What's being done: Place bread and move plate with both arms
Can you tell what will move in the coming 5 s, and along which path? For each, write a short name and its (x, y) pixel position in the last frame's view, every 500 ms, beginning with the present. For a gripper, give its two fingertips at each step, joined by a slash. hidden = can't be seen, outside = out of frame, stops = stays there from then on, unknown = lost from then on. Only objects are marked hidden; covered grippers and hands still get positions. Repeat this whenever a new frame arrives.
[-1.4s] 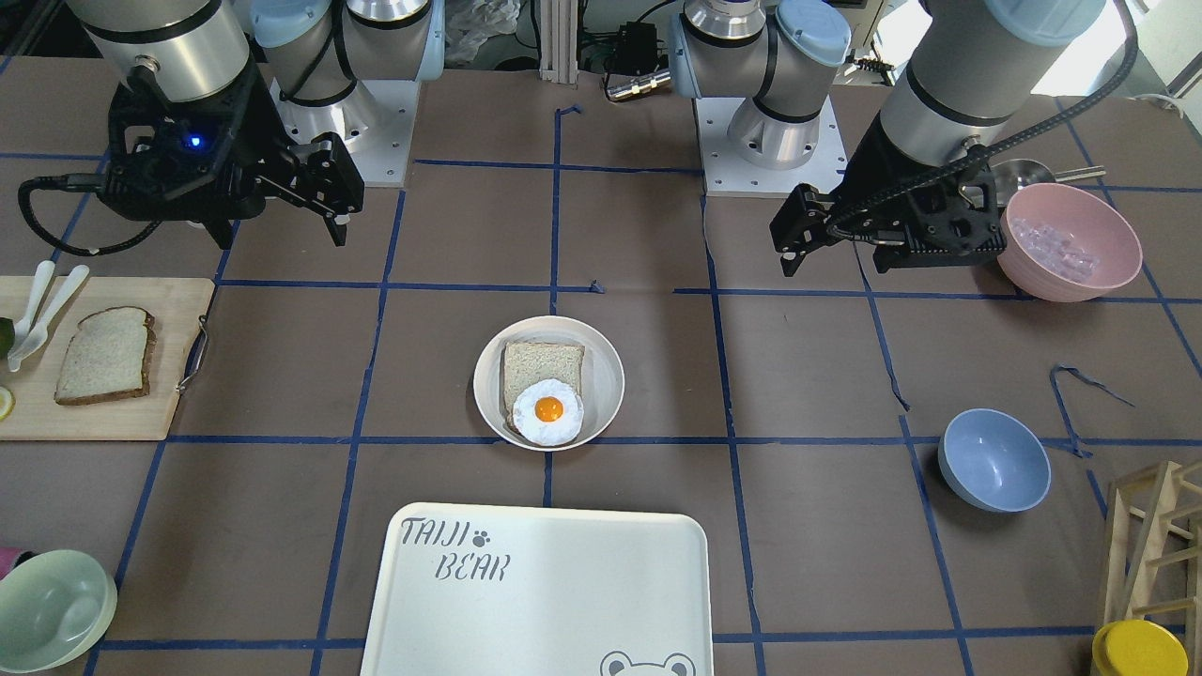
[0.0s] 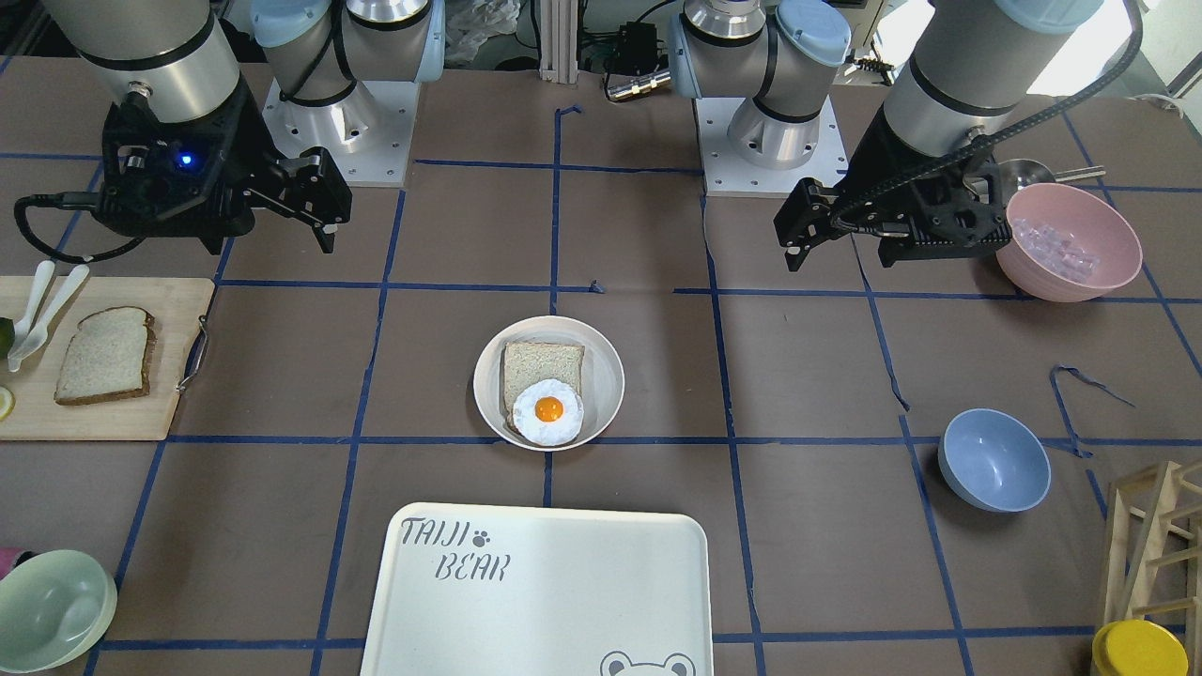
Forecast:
robot's right gripper: (326, 246)/(224, 246) (311, 250)/(207, 248) (298, 258)/(194, 254) (271, 290)/(170, 285) (221, 316)/(128, 310) (184, 340)/(102, 329) (185, 354)/(110, 349) (177, 354)/(103, 349) (162, 352)/(105, 348) (147, 349)/(115, 347) (131, 342)/(123, 341)

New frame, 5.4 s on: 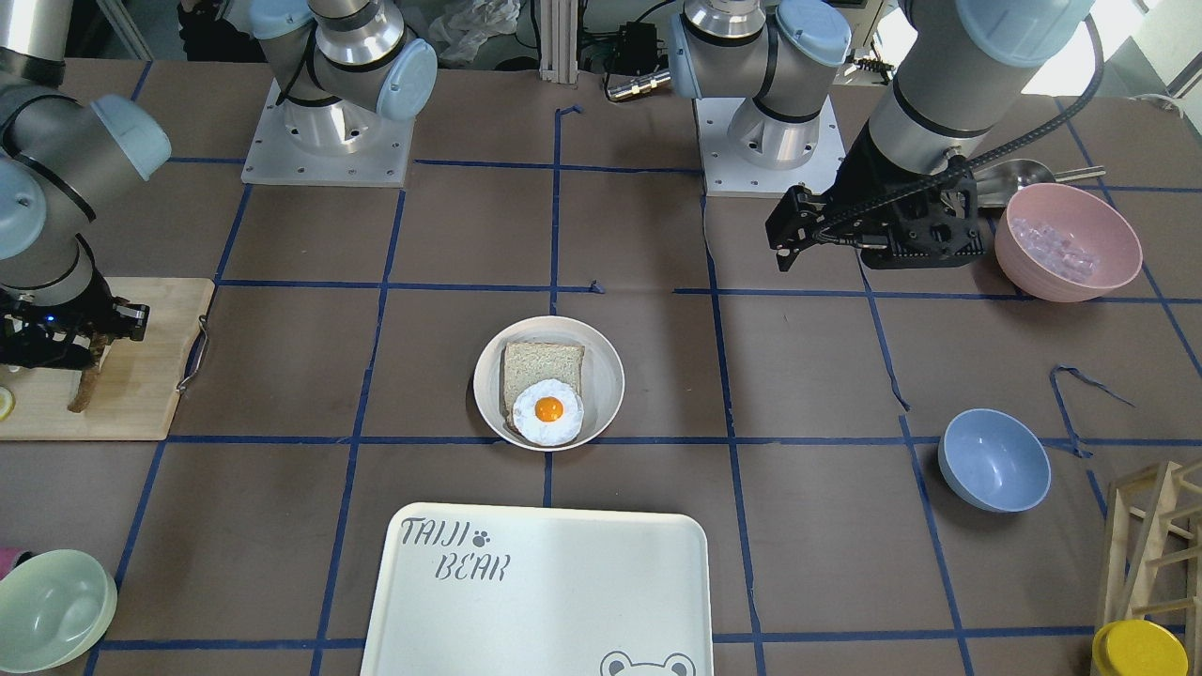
plain bread slice: (86, 372) (227, 375) (369, 378) (490, 383) (513, 397) (525, 404) (524, 403) (525, 403) (526, 402) (533, 395) (542, 387)
robot's right gripper: (113, 339)/(105, 339) (128, 341)/(119, 340) (317, 330)/(308, 329) (508, 337)/(500, 336) (528, 357)/(521, 356) (527, 363)/(520, 362) (525, 358)/(518, 357) (521, 349)/(514, 347) (528, 354)/(514, 351) (558, 367)/(508, 356) (582, 377)/(512, 368)

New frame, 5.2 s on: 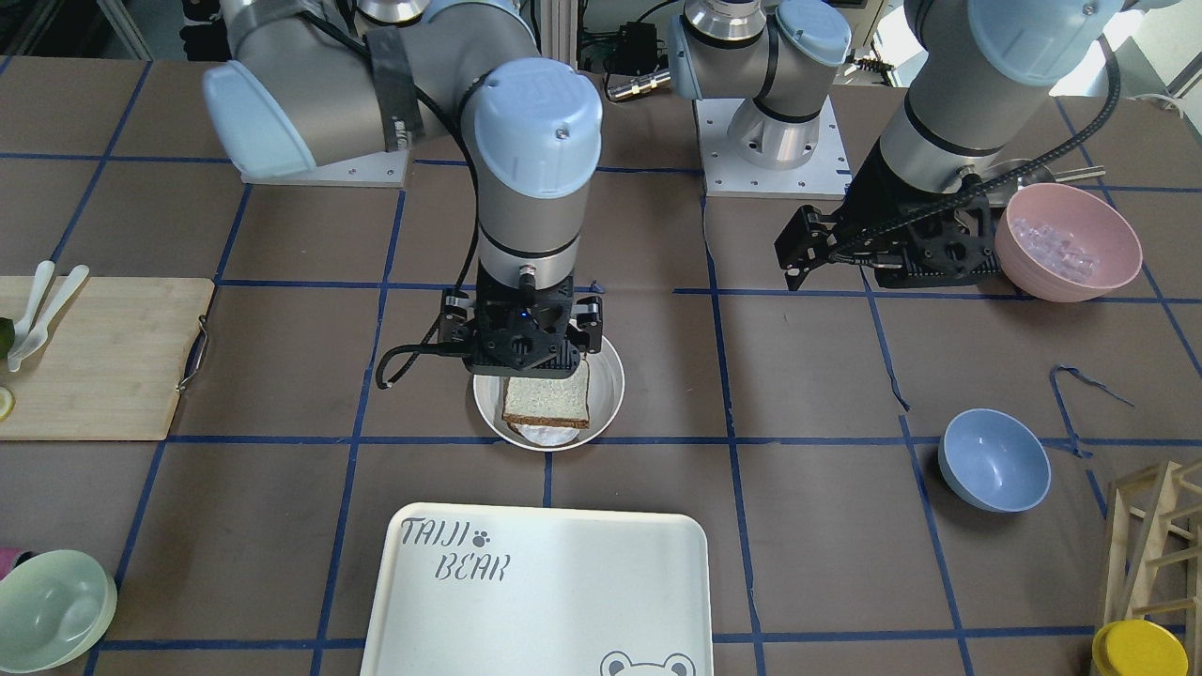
plain bread slice: (547, 383) (547, 383) (547, 383) (547, 383) (547, 383) (547, 383) (546, 391) (545, 400) (544, 436) (543, 487) (540, 538)
round white plate: (548, 383) (548, 383) (548, 383) (548, 383) (548, 383) (548, 383) (548, 391) (547, 400) (548, 435) (549, 486) (548, 535)
sandwich base bread slice: (541, 381) (541, 381) (541, 381) (541, 381) (541, 381) (541, 381) (541, 390) (541, 400) (540, 435) (540, 486) (537, 536)
fried egg: (548, 411) (548, 411) (548, 411) (548, 411) (548, 411) (548, 411) (548, 421) (548, 432) (550, 470) (554, 526) (556, 561)
robot's left gripper: (874, 279)/(793, 284) (864, 301)/(784, 306) (779, 356)/(708, 359) (703, 381)/(647, 380) (671, 388)/(617, 387) (656, 384)/(607, 382) (641, 386)/(610, 385) (623, 391)/(620, 391) (618, 405)/(614, 405) (632, 438)/(629, 438) (640, 545)/(636, 545)
robot's right gripper: (558, 365)/(476, 361) (437, 297)/(336, 309) (368, 267)/(266, 282) (345, 257)/(242, 268) (342, 255)/(239, 266) (331, 259)/(226, 269) stops

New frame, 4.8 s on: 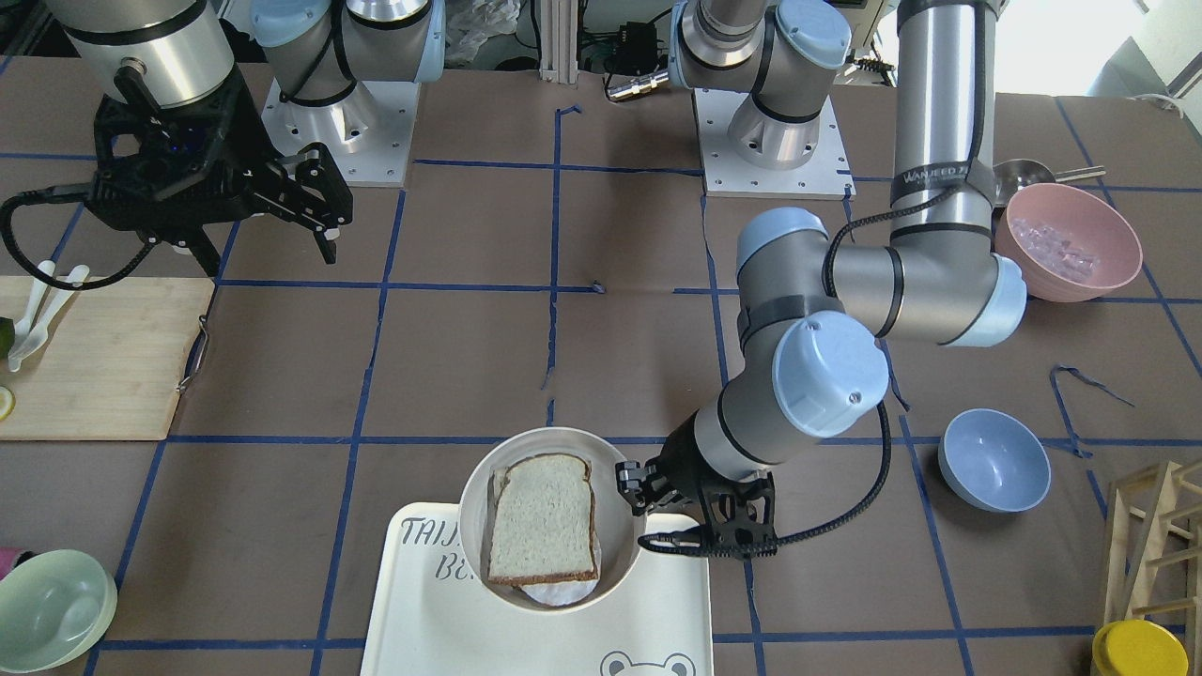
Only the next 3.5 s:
plain bread slice: (543, 520) (536, 570) (530, 619) (528, 633) stops
round white plate: (550, 518) (544, 566) (539, 614) (537, 627) stops
sandwich base bread slice: (539, 518) (532, 569) (526, 619) (524, 633) stops
robot's left gripper: (640, 507)/(637, 507) (635, 598)/(632, 598) (644, 618)/(618, 620) (707, 588)/(636, 594) (787, 507)/(703, 515) (845, 385)/(760, 394) (853, 300)/(769, 307) (857, 269)/(773, 275)

